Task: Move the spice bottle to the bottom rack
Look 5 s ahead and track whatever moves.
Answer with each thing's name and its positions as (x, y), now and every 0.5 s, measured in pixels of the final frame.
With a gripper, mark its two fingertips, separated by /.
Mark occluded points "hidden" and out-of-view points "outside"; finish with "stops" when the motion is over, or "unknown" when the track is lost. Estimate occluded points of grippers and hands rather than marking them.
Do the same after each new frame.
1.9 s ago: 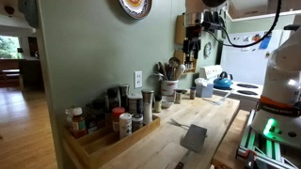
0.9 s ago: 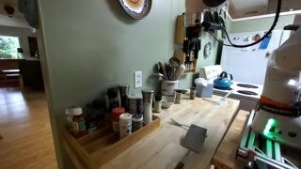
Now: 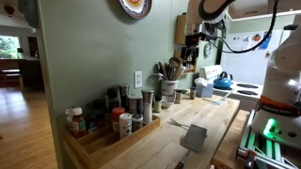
glass spice bottle with dark cap: (178, 97) (178, 97) (178, 97) (178, 97) (178, 97) (178, 97) (178, 97) (178, 97) (183, 92) (186, 81) (190, 66)
gripper: (192, 65)/(185, 66) (193, 77)/(185, 78) (190, 84)/(183, 85) (188, 88)/(180, 90) (185, 88)/(179, 89) (184, 90)/(178, 92) (183, 92)/(177, 94) (181, 93)/(177, 94) (185, 93)/(181, 94) (189, 78)/(185, 78) (194, 63)/(189, 62)

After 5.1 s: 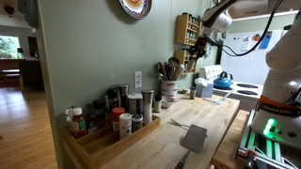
glass spice bottle with dark cap: (191, 64) (192, 61) (192, 55) (191, 51) (190, 50) (188, 49) (186, 49) (185, 50) (184, 51) stops
gripper: (195, 62)/(190, 60) (196, 58)/(191, 57) (197, 54)/(191, 52) (196, 49)/(192, 46) (195, 48)/(191, 45) (193, 48)/(188, 45) (191, 49)/(186, 46) (189, 51)/(185, 47) (189, 51)/(185, 47) (192, 52)/(185, 46) (193, 53)/(186, 47)

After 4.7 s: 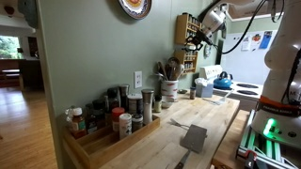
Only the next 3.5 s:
gripper: (192, 52)/(185, 46) (195, 54)/(188, 48) (194, 56)/(190, 52) (189, 56)/(188, 55) (187, 54)/(187, 54) (186, 50)/(185, 50) (190, 54)/(189, 53) (203, 55)/(198, 52)

